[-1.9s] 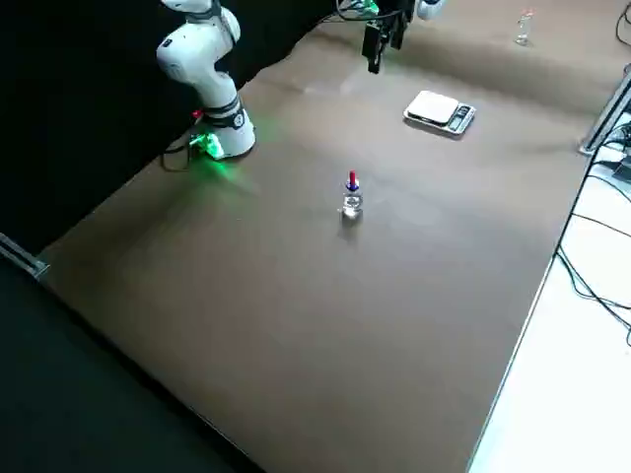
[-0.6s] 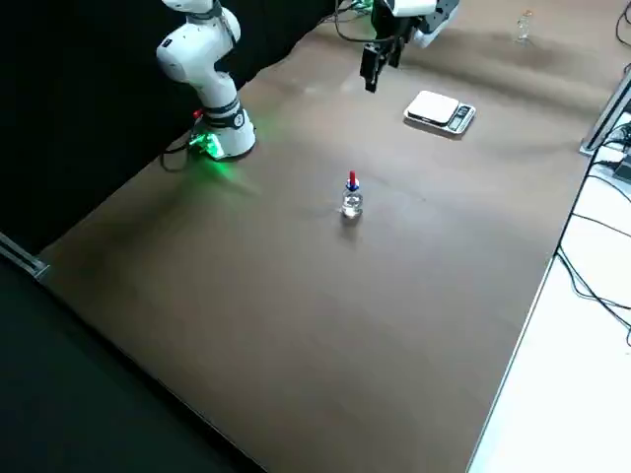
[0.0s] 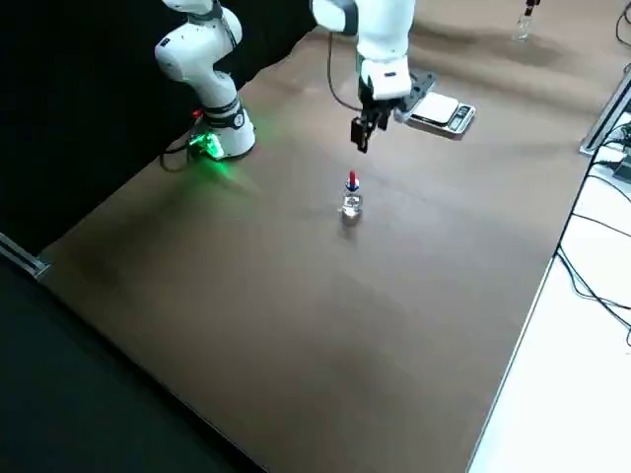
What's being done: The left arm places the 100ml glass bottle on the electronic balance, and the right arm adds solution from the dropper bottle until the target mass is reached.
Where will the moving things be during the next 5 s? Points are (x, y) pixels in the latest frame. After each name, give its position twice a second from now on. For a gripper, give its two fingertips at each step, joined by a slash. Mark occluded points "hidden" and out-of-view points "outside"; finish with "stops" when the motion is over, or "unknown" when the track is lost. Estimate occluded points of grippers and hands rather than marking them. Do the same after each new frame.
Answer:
clear glass bottle: (524, 28) (524, 28) (524, 27) (525, 25) (520, 28) (507, 36) (493, 45) (480, 54) (465, 65) (451, 76) (441, 85)
robot's left gripper: (529, 10)/(537, 0) (524, 18)/(532, 9) (523, 20)/(528, 13) (524, 20)/(528, 15) (530, 9)/(533, 4) outside (505, 22)/(507, 16) (477, 49)/(480, 42) (466, 56)/(468, 50) (454, 65)/(456, 59) (442, 74)/(445, 67)
robot's right gripper: (363, 146)/(381, 124) (358, 168)/(371, 153) (352, 174)/(361, 163) (351, 176)/(358, 168) (350, 179)/(356, 171) stops

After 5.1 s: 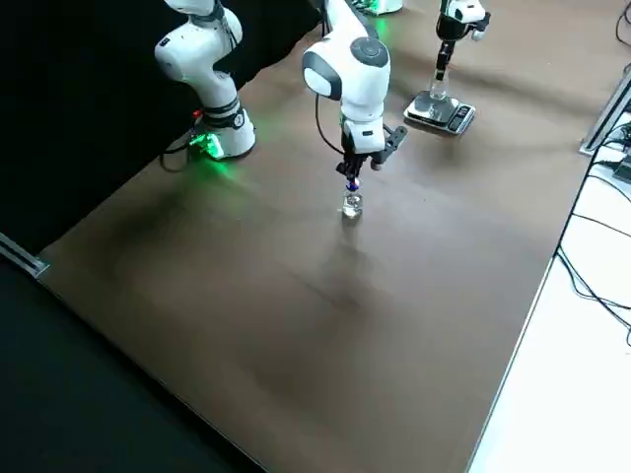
dropper with red bulb: (352, 187) (352, 187) (352, 182) (353, 176) (353, 170) (353, 161) (353, 153) (356, 142) (362, 130) (372, 116) (384, 101)
robot's left gripper: (440, 77)/(443, 70) (443, 85)/(446, 78) (447, 84)/(450, 75) (471, 70)/(472, 60) (530, 12)/(528, 2) outside outside outside outside outside outside
robot's right gripper: (351, 179)/(354, 175) (351, 178)/(354, 175) (352, 174)/(355, 171) (352, 167)/(355, 164) (353, 162)/(356, 159) (353, 153)/(356, 150) (353, 145)/(355, 142) (355, 132)/(358, 129) (362, 120)/(364, 117) (373, 104)/(376, 101) (385, 89)/(388, 86)

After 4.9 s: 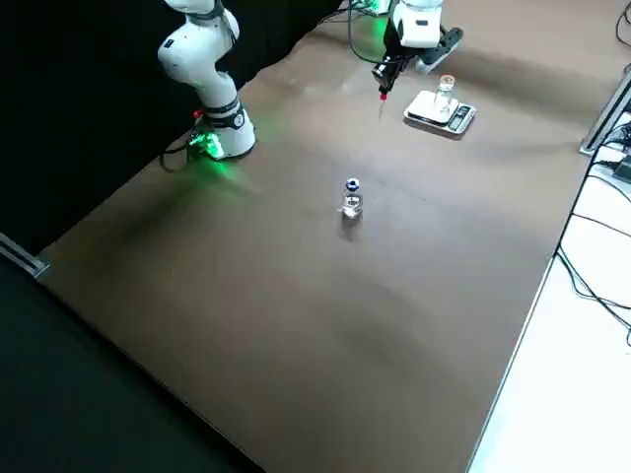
dropper with red bulb: (383, 102) (394, 90) (405, 77) (416, 66) (428, 60) (439, 54) (448, 49) (453, 47) (453, 51) (452, 56) (452, 58)
robot's right gripper: (383, 91)/(386, 88) (395, 73)/(398, 71) (405, 57)/(408, 54) (415, 54)/(418, 52) (429, 45)/(432, 44) (441, 39)/(445, 37) (452, 33)/(455, 31) (452, 32)/(456, 31) (451, 41)/(454, 40) (450, 47)/(454, 45) (450, 46)/(453, 45)

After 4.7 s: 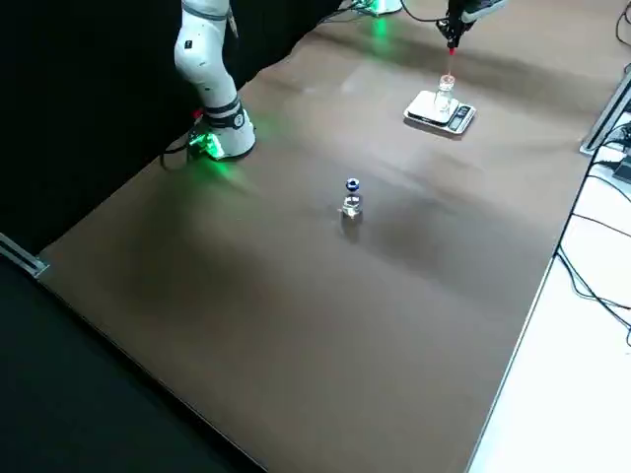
dropper with red bulb: (452, 58) (452, 58) (452, 58) (452, 57) (453, 53) (453, 50) (442, 51) (413, 72) (379, 109) (370, 127) (361, 145)
robot's right gripper: (450, 47)/(453, 45) (451, 46)/(453, 45) (451, 46)/(452, 45) (451, 46)/(452, 45) (451, 46)/(453, 45) (454, 39)/(455, 38) (444, 31)/(445, 31) (411, 55)/(412, 54) (374, 99)/(375, 98) (352, 132)/(353, 131) (353, 141)/(354, 140)

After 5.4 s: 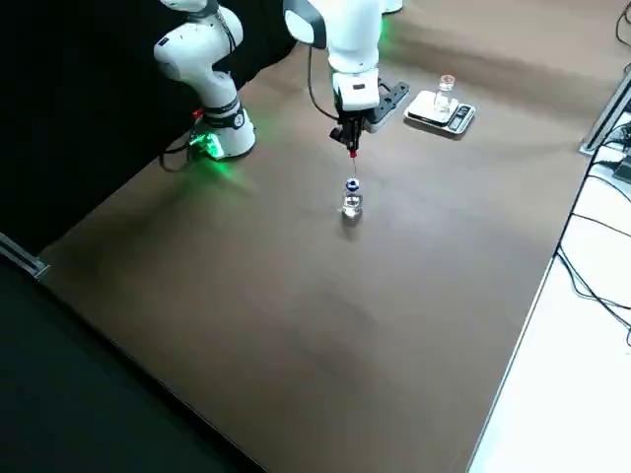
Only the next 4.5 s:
dropper with red bulb: (354, 160) (351, 164) (349, 168) (350, 170) (351, 173) (351, 177) (352, 179) (352, 182) stops
robot's right gripper: (352, 148)/(353, 147) (347, 152)/(348, 151) (347, 158)/(348, 157) (349, 159)/(350, 158) (349, 163)/(350, 162) (351, 167)/(351, 166) (351, 170)/(354, 167) (350, 172)/(358, 162) (353, 163)/(365, 147) (370, 109)/(385, 90)

